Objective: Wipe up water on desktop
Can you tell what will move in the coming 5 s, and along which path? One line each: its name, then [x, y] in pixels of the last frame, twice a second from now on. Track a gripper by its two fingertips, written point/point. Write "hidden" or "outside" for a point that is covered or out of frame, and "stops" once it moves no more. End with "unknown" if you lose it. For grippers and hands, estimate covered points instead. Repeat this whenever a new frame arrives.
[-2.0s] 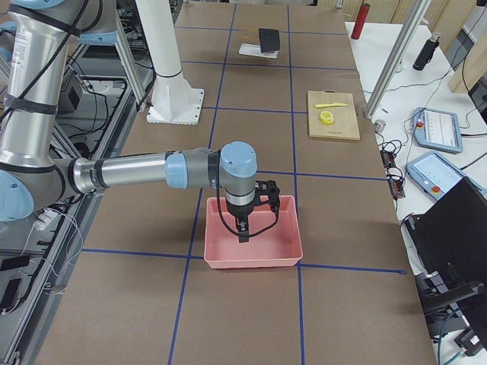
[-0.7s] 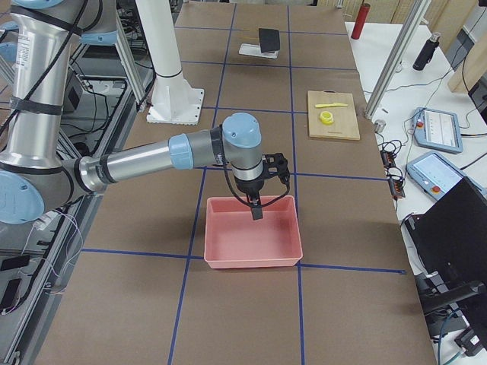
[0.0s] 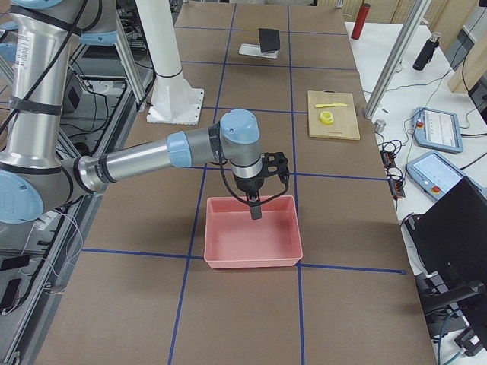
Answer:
dark gray and pink cloth: [269, 40] [269, 40] [269, 40] [270, 40] [270, 39] [271, 37] [272, 34] [276, 31] [290, 29] [287, 40] [285, 52]
robot's left gripper: outside outside/[282, 3] [274, 19]/[271, 24] [269, 26]/[266, 30] [268, 29]/[267, 30] [268, 29]/[267, 30] [267, 28]/[267, 28] [277, 19]/[277, 19] [289, 18]/[289, 18] [292, 28]/[293, 28] [291, 38]/[291, 38]
robot's right gripper: [252, 193]/[257, 217] [256, 191]/[258, 215] [255, 192]/[258, 216] [255, 193]/[257, 217] [255, 193]/[257, 217] [255, 193]/[257, 217] [255, 193]/[258, 217] [261, 185]/[265, 209] [275, 161]/[280, 183] [281, 115]/[291, 131] [272, 92]/[284, 103]

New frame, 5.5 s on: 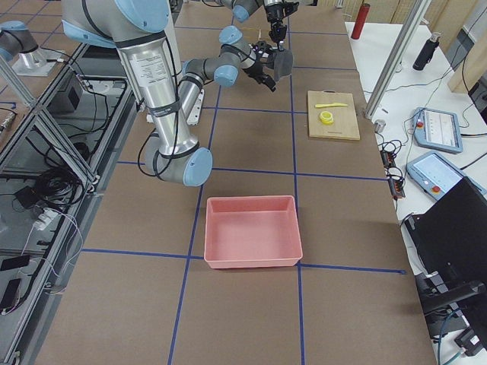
dark gray and pink cloth: [282, 64] [277, 65] [272, 66] [269, 73] [268, 85] [274, 95] [286, 101] [281, 116] [271, 134] [261, 151] [260, 139]
robot's left gripper: [283, 51]/[284, 51] [272, 55]/[273, 55] [269, 56]/[269, 56] [268, 58]/[268, 58] [267, 60]/[270, 59] [277, 52]/[280, 51] [284, 32]/[283, 36] [286, 2]/[283, 7] outside outside outside
robot's right gripper: [262, 84]/[274, 91] [260, 82]/[272, 88] [260, 83]/[272, 88] [265, 85]/[269, 87] [270, 85]/[270, 85] [285, 87]/[285, 87] [298, 108]/[298, 109] [288, 129]/[288, 130] [265, 143]/[265, 143] [249, 154]/[250, 154] [248, 133]/[248, 133]

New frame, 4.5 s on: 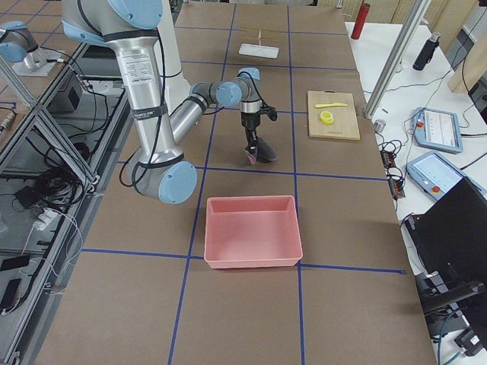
dark gray and pink cloth: [261, 151] [260, 138] [258, 125] [257, 112] [248, 129] [248, 129] [251, 123] [253, 119] [249, 127] [245, 134] [249, 134]
robot's right gripper: [249, 154]/[249, 154] [248, 132]/[248, 132] [254, 101]/[254, 101] [249, 107]/[249, 107] [243, 135]/[243, 135] [244, 161]/[244, 162] [248, 149]/[248, 149] [246, 107]/[246, 107] [244, 97]/[244, 98] [238, 123]/[238, 124] [240, 135]/[240, 136]

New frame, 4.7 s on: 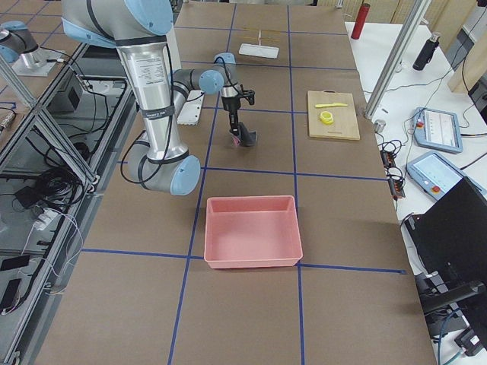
dark gray and pink cloth: [244, 136] [252, 133] [258, 132] [246, 169] [236, 197] [227, 223] [228, 234] [231, 243] stops
robot's right gripper: [237, 132]/[237, 132] [245, 127]/[245, 127] [254, 126]/[254, 126] [235, 171]/[235, 172] [222, 205]/[223, 205] [219, 218]/[219, 219] [224, 215]/[229, 232] [227, 216]/[233, 239] [243, 218]/[250, 241] [255, 220]/[259, 245] [256, 217]/[259, 241]

